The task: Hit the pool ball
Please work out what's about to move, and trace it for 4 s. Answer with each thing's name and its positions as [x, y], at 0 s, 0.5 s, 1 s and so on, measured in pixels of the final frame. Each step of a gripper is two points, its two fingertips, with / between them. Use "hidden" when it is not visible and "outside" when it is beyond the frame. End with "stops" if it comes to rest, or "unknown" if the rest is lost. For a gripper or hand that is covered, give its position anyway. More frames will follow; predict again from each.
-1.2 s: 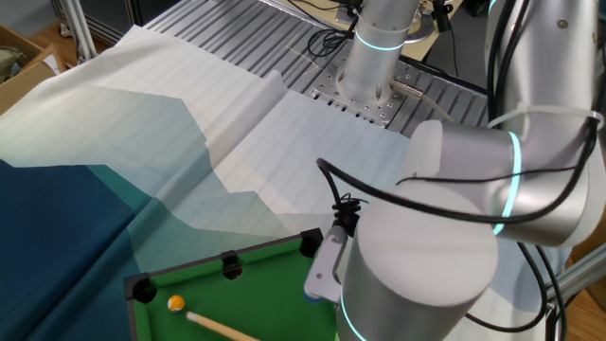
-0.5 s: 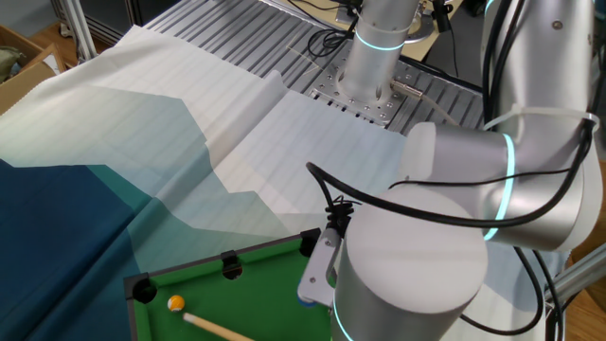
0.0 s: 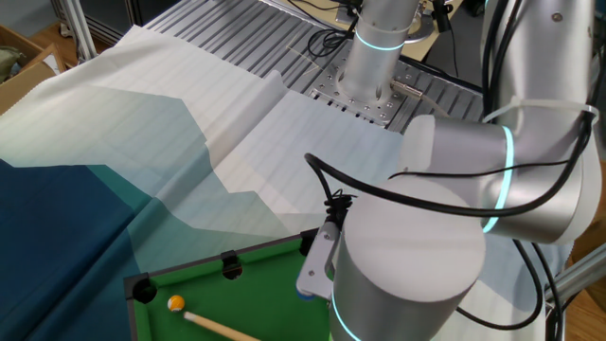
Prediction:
orange and white pool ball: [176, 303] [173, 299] [168, 298] [163, 302] stops
wooden pool cue: [223, 331] [214, 330] [195, 333] [241, 328] [251, 328] [282, 324] [282, 322] [286, 328] [288, 335]
gripper: outside outside outside outside outside outside/[381, 339] outside/[382, 339] outside/[387, 335] outside/[392, 334]

